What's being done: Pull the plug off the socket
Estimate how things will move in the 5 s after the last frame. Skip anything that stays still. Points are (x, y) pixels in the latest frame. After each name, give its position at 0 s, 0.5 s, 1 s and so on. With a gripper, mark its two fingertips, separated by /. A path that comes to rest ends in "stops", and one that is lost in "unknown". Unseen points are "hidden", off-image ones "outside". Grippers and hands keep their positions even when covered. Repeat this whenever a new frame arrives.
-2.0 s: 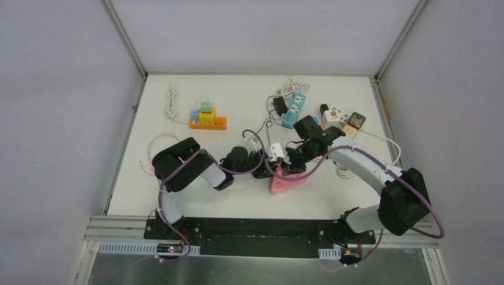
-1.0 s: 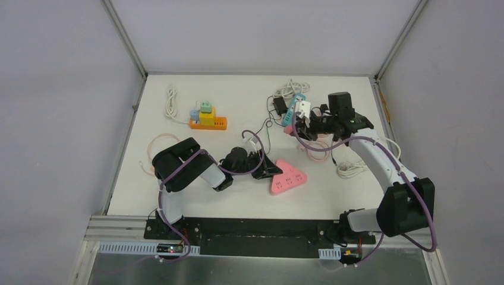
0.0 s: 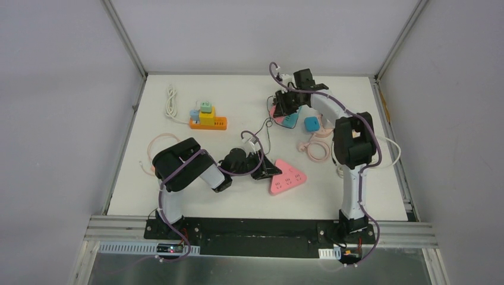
pink triangular socket: (287, 177) (286, 178) (281, 177) (269, 170) (251, 153) (244, 120) (250, 98) (255, 102) (254, 104) stops
pink square plug: (276, 114) (284, 112) (301, 112) (303, 130) (304, 135) (304, 135) (303, 137) (303, 138) (299, 145) (295, 153) (287, 168)
robot's left gripper: (276, 173)/(278, 174) (276, 173)/(278, 174) (271, 176)/(274, 177) (263, 169)/(266, 170) (243, 152)/(246, 152) (234, 116)/(237, 115) (244, 92)/(246, 90) (244, 94)/(252, 89) (234, 90)/(244, 84) (249, 124)/(259, 130) (268, 156)/(274, 166)
robot's right gripper: (274, 116)/(276, 115) (276, 110)/(278, 109) (301, 125)/(303, 123) (301, 138)/(303, 136) (302, 137)/(303, 136) (302, 137)/(303, 136) (301, 138)/(302, 137) (301, 140)/(302, 138) (300, 140)/(301, 139) (293, 154)/(293, 152) (286, 172)/(285, 170)

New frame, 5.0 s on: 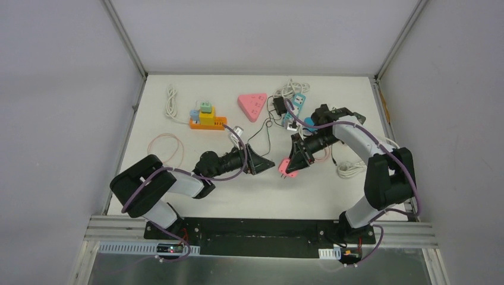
pink square plug: (287, 168) (288, 172) (287, 170) (287, 170) (287, 170) (285, 171) (281, 173) (262, 166) (234, 160) (206, 155) (182, 149)
robot's left gripper: (267, 155)/(273, 165) (277, 158)/(281, 165) (282, 167)/(285, 173) (281, 171)/(282, 174) (281, 170)/(282, 174) (282, 173)/(282, 173) (282, 174)/(282, 174) (258, 169)/(258, 169) (235, 155)/(235, 155) (197, 149)/(197, 149) (184, 150)/(184, 150)

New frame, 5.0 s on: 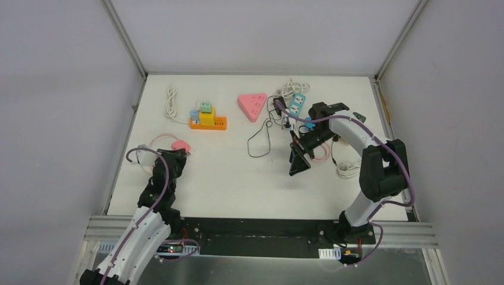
pink square plug: (180, 148) (162, 147) hidden hidden hidden hidden (161, 154) (161, 154) hidden (161, 154) (161, 154)
robot's left gripper: (182, 150)/(182, 150) (166, 146)/(166, 146) (165, 146)/(165, 146) (161, 151)/(161, 151) (163, 163)/(168, 148) (167, 157)/(174, 138) (178, 130)/(191, 117) (202, 124)/(218, 124) (204, 133)/(221, 138) (200, 138)/(218, 144) (196, 137)/(214, 141)
robot's right gripper: (290, 174)/(290, 162) (290, 174)/(290, 162) (290, 174)/(290, 162) (292, 172)/(293, 161) (293, 171)/(295, 159) (299, 169)/(301, 157) (304, 167)/(307, 154) (320, 159)/(326, 147) (318, 154)/(324, 141) (317, 130)/(329, 120) (314, 137)/(324, 126)

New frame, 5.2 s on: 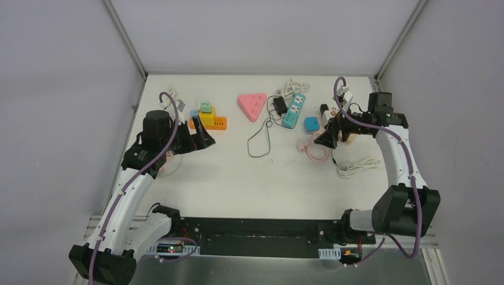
robot's right gripper: (315, 140)/(324, 127) (317, 140)/(328, 127) (317, 140)/(328, 128) (317, 140)/(328, 128) (316, 140)/(328, 128) (316, 140)/(328, 128) (316, 140)/(328, 128) (318, 139)/(331, 128) (328, 137)/(345, 129) (343, 121)/(365, 126) (337, 119)/(358, 122)

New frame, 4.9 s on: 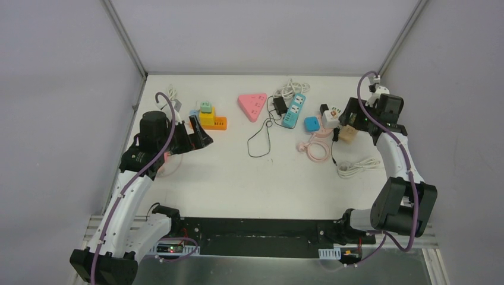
orange power strip with adapters: (208, 120) (208, 120) (208, 120) (208, 120) (208, 120) (208, 120) (208, 120) (208, 121) (209, 125) (211, 132) (236, 159)
bundled white cord: (171, 103) (171, 103) (171, 103) (171, 103) (171, 103) (171, 103) (171, 103) (171, 103) (171, 104) (169, 105) (191, 119)
robot's left gripper: (193, 136)/(212, 140) (196, 132)/(212, 127) (223, 121)/(243, 123) (231, 117)/(250, 120) (237, 119)/(255, 122) (232, 120)/(251, 123) (199, 112)/(218, 111) (195, 106)/(213, 109) (203, 107)/(211, 109) (207, 117)/(217, 120) (235, 146)/(242, 153)
robot's right gripper: (340, 118)/(361, 122) (315, 132)/(329, 125) (310, 140)/(323, 130) (315, 137)/(329, 129) (329, 130)/(345, 126) (342, 121)/(361, 123) (337, 120)/(354, 122) (332, 122)/(349, 123) (332, 123)/(348, 124) (329, 123)/(345, 124) (317, 130)/(331, 127)

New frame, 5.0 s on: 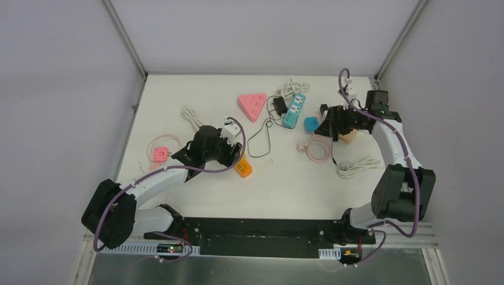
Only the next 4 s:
orange power strip with adapters: (238, 161) (260, 176) (266, 178) stops
bundled white cord: (193, 120) (224, 124) (230, 124) stops
robot's left gripper: (236, 148)/(244, 155) (263, 164)/(267, 175) (264, 166)/(271, 185) (257, 164)/(264, 184) (251, 170)/(259, 189) (251, 171)/(260, 189) (252, 170)/(260, 189) (257, 166)/(264, 185) (262, 166)/(267, 181)
robot's right gripper: (315, 131)/(329, 127) (304, 154)/(308, 141) (304, 168)/(303, 150) (295, 170)/(292, 150) (273, 167)/(270, 147) (265, 176)/(261, 157) (265, 174)/(263, 163) stops

